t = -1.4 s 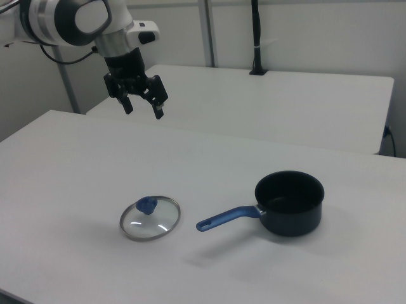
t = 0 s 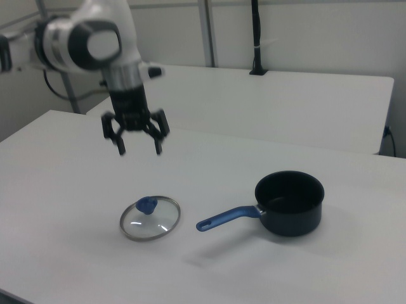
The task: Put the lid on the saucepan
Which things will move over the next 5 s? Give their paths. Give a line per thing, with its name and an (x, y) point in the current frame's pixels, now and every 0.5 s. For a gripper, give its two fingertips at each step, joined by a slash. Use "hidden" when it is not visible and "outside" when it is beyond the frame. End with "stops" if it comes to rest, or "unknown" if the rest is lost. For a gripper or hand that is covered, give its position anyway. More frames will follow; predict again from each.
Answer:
glass lid with blue knob: (150, 217) (150, 217) (150, 213) (151, 200) (184, 185) (242, 169) (284, 162) (292, 176) (292, 183) (291, 188) (290, 191)
gripper: (159, 153)/(125, 154) (167, 198)/(139, 193) (156, 208)/(133, 199) (155, 203)/(139, 197) (178, 155)/(162, 149) (252, 142)/(238, 132) (290, 160)/(275, 149) (300, 172)/(284, 161) (296, 181)/(280, 170) (299, 182)/(276, 166) (295, 162)/(269, 145)

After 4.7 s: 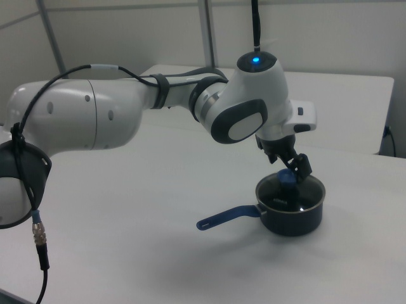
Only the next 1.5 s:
gripper: (301, 181)/(275, 163) (258, 140)/(230, 124) (170, 116)/(147, 101) (163, 122)/(137, 118)

